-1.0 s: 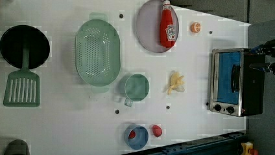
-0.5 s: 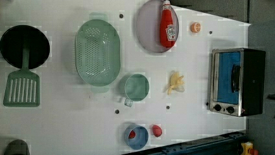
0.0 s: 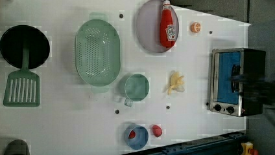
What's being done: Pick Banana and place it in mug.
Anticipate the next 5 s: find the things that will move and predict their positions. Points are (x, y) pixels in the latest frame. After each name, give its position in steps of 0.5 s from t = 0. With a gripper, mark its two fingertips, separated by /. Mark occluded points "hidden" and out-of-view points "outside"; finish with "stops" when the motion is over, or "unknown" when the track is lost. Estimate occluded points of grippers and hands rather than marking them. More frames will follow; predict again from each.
peeled yellow toy banana: (176, 83) (176, 83) (176, 83) (178, 81) (184, 80) (206, 83) (237, 76) (224, 82) (189, 86) (153, 90) (144, 86)
black robot gripper: (230, 79)/(239, 94) (180, 90)/(193, 96) (171, 88)/(183, 91) (170, 85)/(177, 87) (176, 83)/(181, 84) (198, 87)/(202, 88) (228, 81)/(232, 82) (214, 88)/(218, 90) (180, 90)/(184, 92) (146, 92)/(149, 94) (140, 86)/(146, 90)

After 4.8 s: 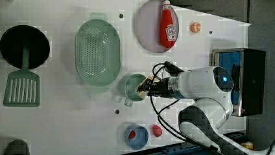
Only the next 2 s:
peeled yellow toy banana: (147, 86) (141, 86) (136, 85) stops
black robot gripper: (137, 89)/(141, 90) (143, 83)/(153, 90) (152, 76)/(167, 89) (218, 71)/(232, 89) outside

